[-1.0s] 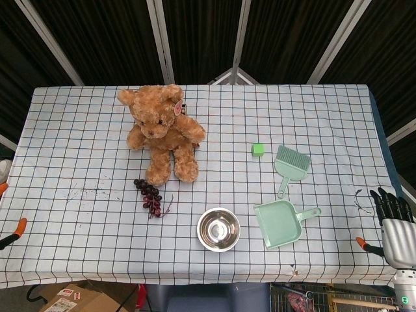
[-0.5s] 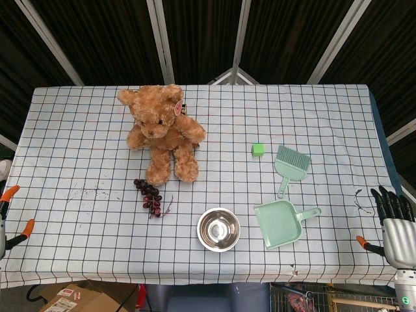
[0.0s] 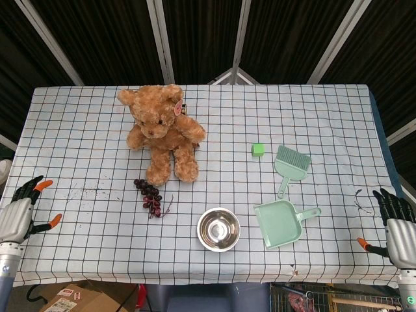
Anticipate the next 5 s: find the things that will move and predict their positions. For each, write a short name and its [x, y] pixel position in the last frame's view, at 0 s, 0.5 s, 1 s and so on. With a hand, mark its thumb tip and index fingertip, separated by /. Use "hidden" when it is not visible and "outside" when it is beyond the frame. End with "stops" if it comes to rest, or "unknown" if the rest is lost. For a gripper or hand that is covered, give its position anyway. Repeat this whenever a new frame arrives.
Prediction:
left robot hand: [60, 215]/[51, 182] [95, 174]/[84, 143] [119, 152]/[109, 128] [133, 146]/[124, 126] [136, 143]/[131, 129] [137, 142]/[133, 131] [139, 142]/[134, 132] [140, 143]/[134, 132] [141, 143]/[136, 131] [140, 144]/[135, 131] [144, 152]/[135, 124]

